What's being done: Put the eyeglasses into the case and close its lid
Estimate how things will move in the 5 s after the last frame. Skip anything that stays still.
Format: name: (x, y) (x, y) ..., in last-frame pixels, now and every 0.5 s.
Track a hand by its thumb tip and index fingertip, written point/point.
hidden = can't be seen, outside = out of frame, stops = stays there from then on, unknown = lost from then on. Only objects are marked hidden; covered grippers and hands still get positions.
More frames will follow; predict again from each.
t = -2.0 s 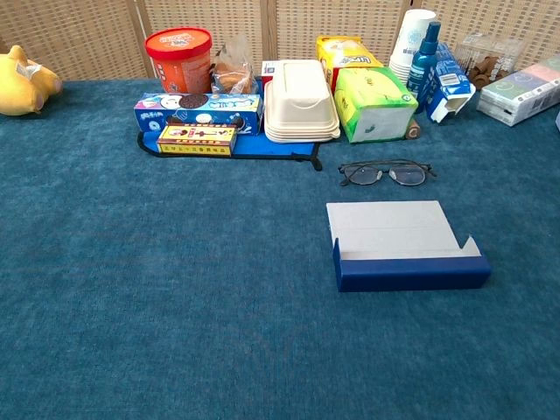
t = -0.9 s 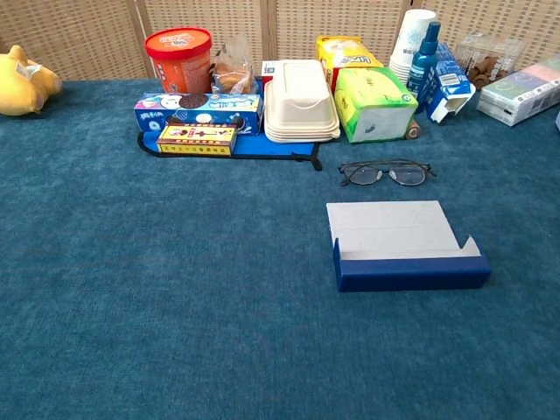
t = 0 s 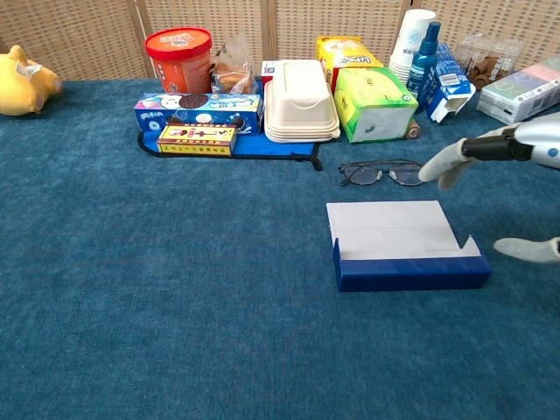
five-fingered robot hand: (495, 245)/(420, 178) (459, 182)/(400, 126) (431, 151)/(382, 103) (409, 148)/(372, 114) (393, 156)/(365, 129) (397, 169)/(376, 148) (397, 178)/(384, 165) (392, 182)/(385, 173) (384, 183)/(384, 175) (373, 181)/(380, 171) (378, 174)/(385, 163)

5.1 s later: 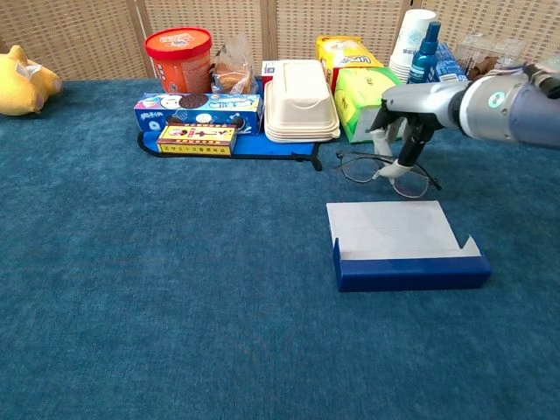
black-framed eyeglasses: (388, 173) (439, 215) (451, 232) (421, 228) (416, 230) stops
five-fingered robot hand: (379, 172)/(386, 162) (433, 206)/(442, 196) (438, 226)/(450, 216) (403, 222)/(412, 210) (397, 222)/(381, 206) (412, 203)/(384, 175) (415, 205)/(388, 176) (408, 209)/(382, 180) (404, 197)/(378, 168) (401, 196)/(403, 192) (420, 213)/(424, 207)

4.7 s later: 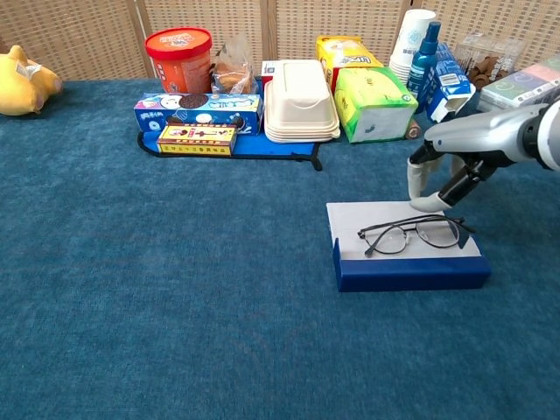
black-framed eyeglasses: (414, 234) (414, 234) (417, 251) (409, 256) (405, 258) (405, 258) (396, 259) (396, 258) (396, 258) (396, 262) (396, 264)
five-fingered robot hand: (410, 203)/(414, 199) (429, 222)/(433, 214) (428, 248)/(431, 236) (420, 251)/(424, 236) (435, 251)/(439, 237) (458, 251)/(461, 242) (446, 265)/(451, 256) (441, 238)/(445, 229) (415, 248)/(420, 234) (427, 263)/(432, 248) (436, 267)/(440, 252)

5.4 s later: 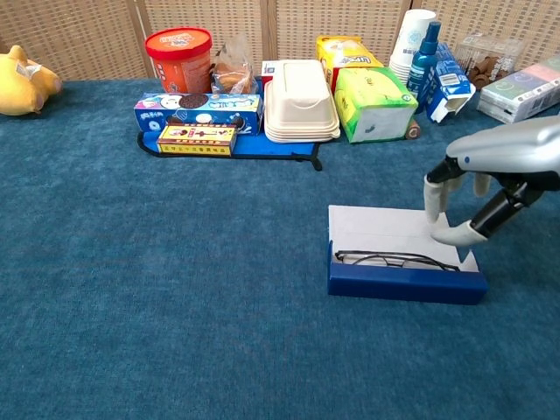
black-framed eyeglasses: (396, 264) (396, 264) (396, 264) (396, 264) (396, 264) (393, 260) (391, 245) (402, 224) (422, 215) (439, 213) (442, 213)
blue glasses case with white lining: (403, 255) (403, 255) (403, 255) (403, 255) (403, 255) (400, 252) (401, 239) (416, 223) (443, 221) (464, 224) (466, 226)
five-fingered robot hand: (431, 234)/(432, 221) (423, 249)/(375, 178) (413, 284)/(347, 200) (392, 288)/(324, 203) (376, 293)/(311, 206) (357, 284)/(298, 200) (343, 252)/(295, 173) (349, 207)/(312, 135) (377, 184)/(347, 116) (410, 172)/(381, 104) (418, 170)/(385, 114)

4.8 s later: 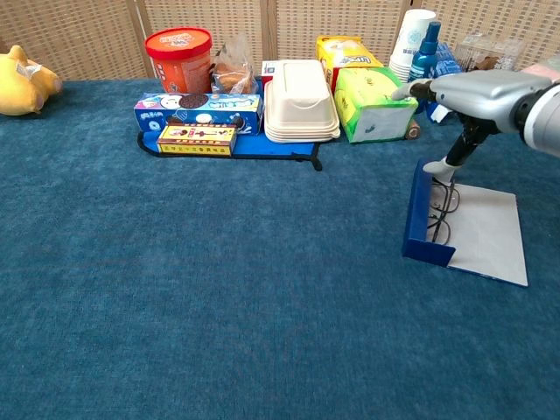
black-framed eyeglasses: (442, 213) (442, 213) (442, 213) (451, 213) (459, 214) (460, 214) (460, 214) (459, 216) (441, 235) (437, 240) (437, 240)
blue glasses case with white lining: (466, 226) (466, 226) (466, 226) (473, 229) (480, 232) (481, 233) (481, 233) (480, 235) (464, 255) (460, 260) (460, 260)
five-fingered robot hand: (423, 168)/(392, 98) (409, 173)/(374, 139) (407, 183)/(388, 157) (427, 186)/(422, 165) (455, 182)/(456, 165) (474, 178)/(478, 162) (502, 172)/(506, 156) (493, 187)/(496, 170) (466, 204)/(468, 185) (434, 204)/(435, 183) (410, 211)/(411, 188)

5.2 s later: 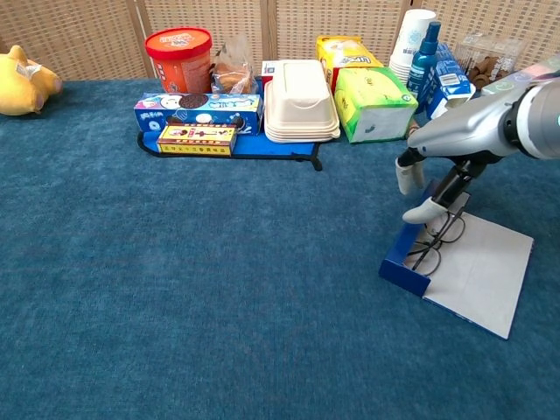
black-framed eyeglasses: (437, 240) (447, 241) (452, 241) (454, 241) (454, 241) (462, 247) (470, 256) (474, 266) (473, 273) (473, 273) (474, 282)
blue glasses case with white lining: (460, 260) (470, 261) (474, 263) (475, 264) (475, 264) (482, 272) (488, 283) (488, 294) (486, 302) (486, 302) (487, 311)
five-fingered robot hand: (403, 217)/(405, 193) (443, 209)/(447, 187) (465, 211)/(468, 188) (455, 206)/(455, 183) (453, 208)/(456, 187) (475, 222)/(480, 201) (496, 237)/(501, 213) (507, 251)/(513, 226) (503, 258)/(508, 232) (481, 247)/(487, 225) (484, 273)/(492, 244)

